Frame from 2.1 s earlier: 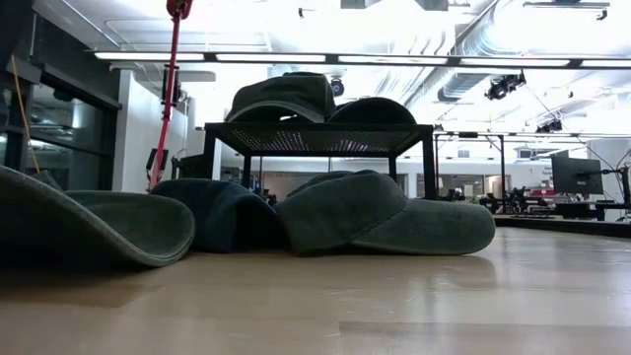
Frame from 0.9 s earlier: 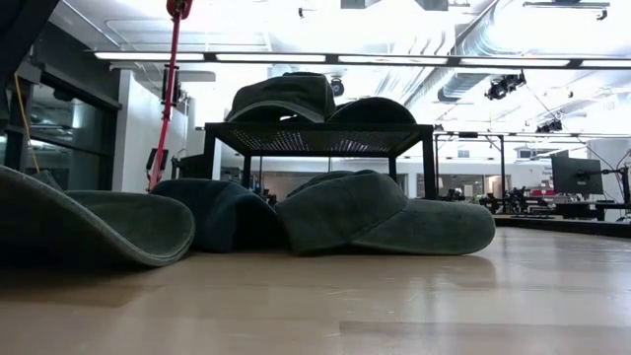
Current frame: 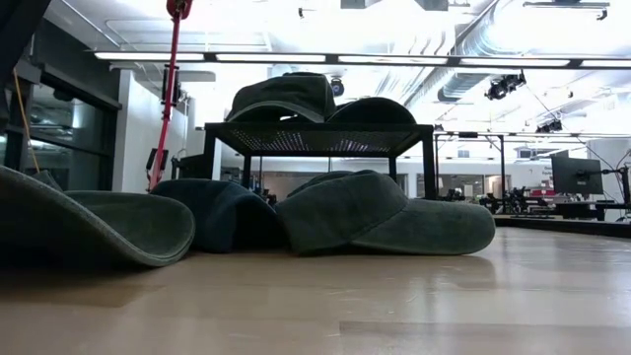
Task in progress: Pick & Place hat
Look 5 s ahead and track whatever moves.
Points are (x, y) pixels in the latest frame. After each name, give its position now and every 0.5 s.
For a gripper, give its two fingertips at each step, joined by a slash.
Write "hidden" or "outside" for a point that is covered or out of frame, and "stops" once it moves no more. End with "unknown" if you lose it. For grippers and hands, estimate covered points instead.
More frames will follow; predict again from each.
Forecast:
dark blue baseball cap: hidden hidden hidden hidden hidden (274, 18) (320, 18) (399, 28) (364, 37) (355, 41) (352, 43)

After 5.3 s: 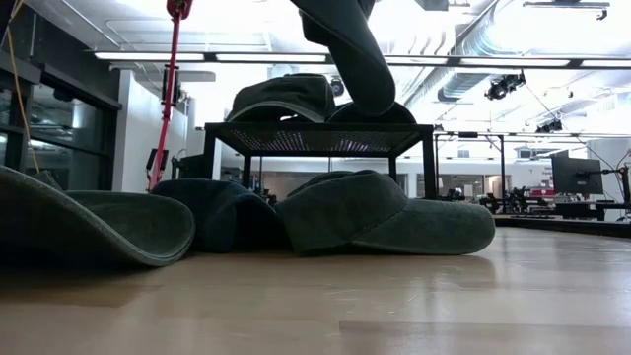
dark blue baseball cap: (351, 44) (349, 49) (345, 47) (342, 41) (345, 39) (355, 30) (359, 22) hidden hidden hidden (367, 49)

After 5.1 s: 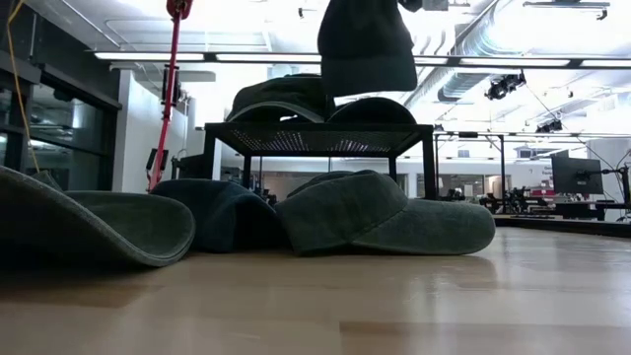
dark blue baseball cap: (367, 49) (366, 52) (366, 56) (362, 59) (360, 62) (360, 68) (360, 76) (361, 83) stops
right gripper: outside outside (361, 4)/(367, 7) (357, 12)/(363, 15) (355, 19)/(361, 22) (356, 31)/(362, 34) (357, 48)/(364, 51) (359, 66)/(366, 69) (357, 53)/(372, 75) (355, 34)/(378, 79) (387, 21)/(404, 39)

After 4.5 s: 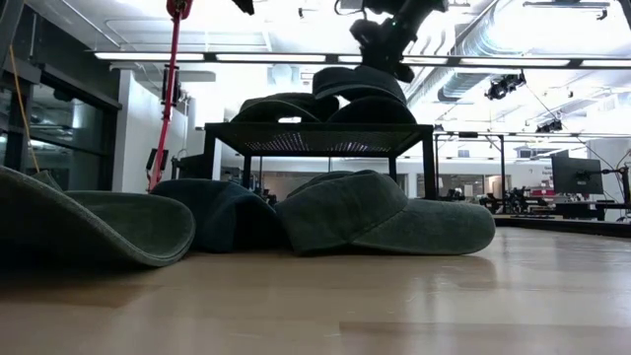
right gripper: (355, 34)/(378, 79) (387, 21)/(404, 39) (412, 11)/(426, 8) outside outside outside outside outside outside outside outside

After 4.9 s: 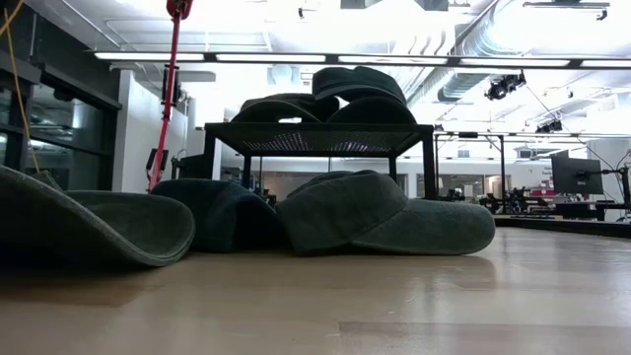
green baseball cap: (81, 221) (81, 221) (81, 221) (81, 221) (81, 221) (81, 221) (81, 221) (81, 221) (81, 221) (81, 221) (140, 120)

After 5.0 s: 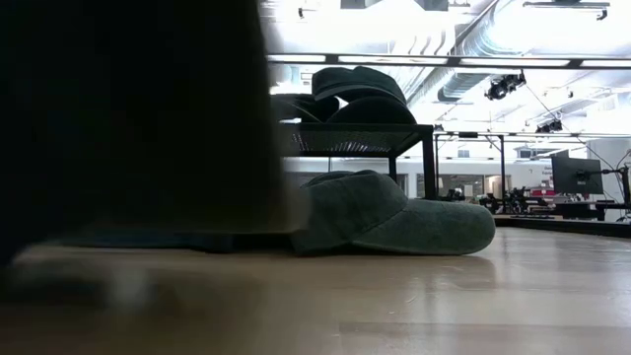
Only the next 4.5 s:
green baseball cap: (140, 120) (286, 2) hidden hidden hidden hidden hidden hidden hidden hidden

